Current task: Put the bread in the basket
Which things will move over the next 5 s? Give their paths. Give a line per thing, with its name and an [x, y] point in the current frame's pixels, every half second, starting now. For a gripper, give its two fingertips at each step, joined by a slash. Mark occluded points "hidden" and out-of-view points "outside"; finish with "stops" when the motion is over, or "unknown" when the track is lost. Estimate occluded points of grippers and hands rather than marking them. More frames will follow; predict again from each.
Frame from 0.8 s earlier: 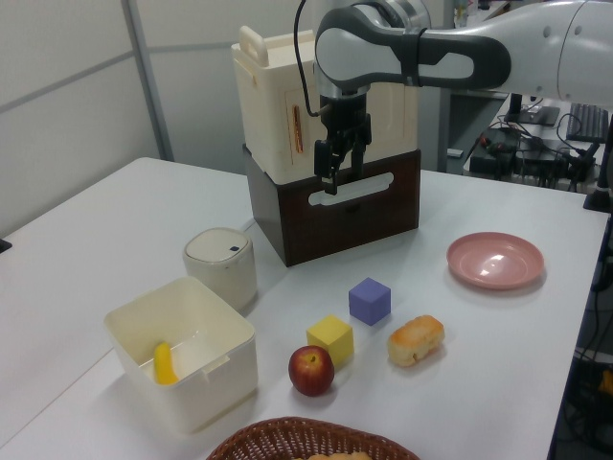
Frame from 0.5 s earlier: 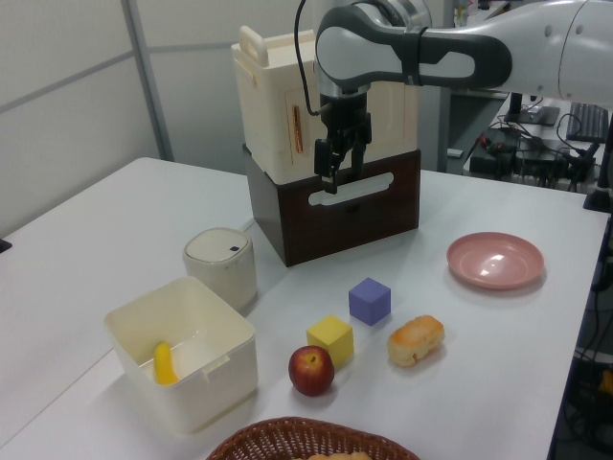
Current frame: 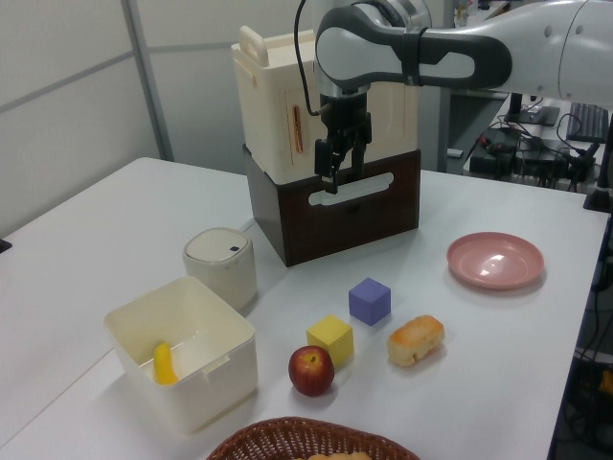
gripper: [358, 171]/[333, 192] [358, 171]/[333, 192] [357, 171]/[333, 193] [357, 171]/[333, 193] [357, 171]/[333, 193] [356, 172]/[332, 194] [382, 200]/[370, 222] [399, 240]/[396, 260] [405, 292]/[409, 312] [414, 317]/[420, 334] [415, 328]/[415, 329]

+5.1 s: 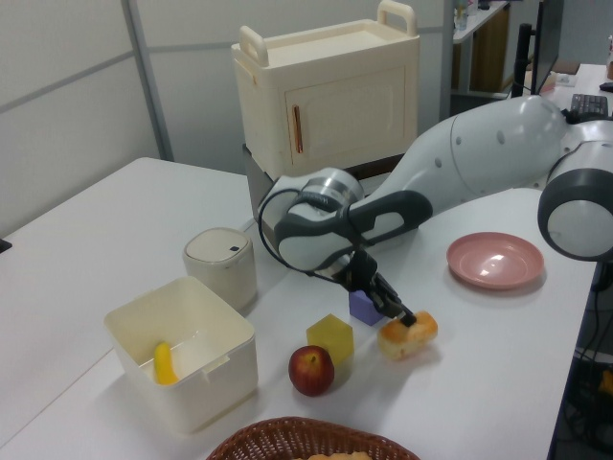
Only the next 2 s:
golden bread roll: [408, 335] [389, 319] [352, 351] [329, 443] [320, 439]
gripper: [412, 321]/[413, 322] [398, 300]/[399, 301] [362, 331]/[363, 333] [340, 368]/[337, 382] [342, 296]/[328, 330]

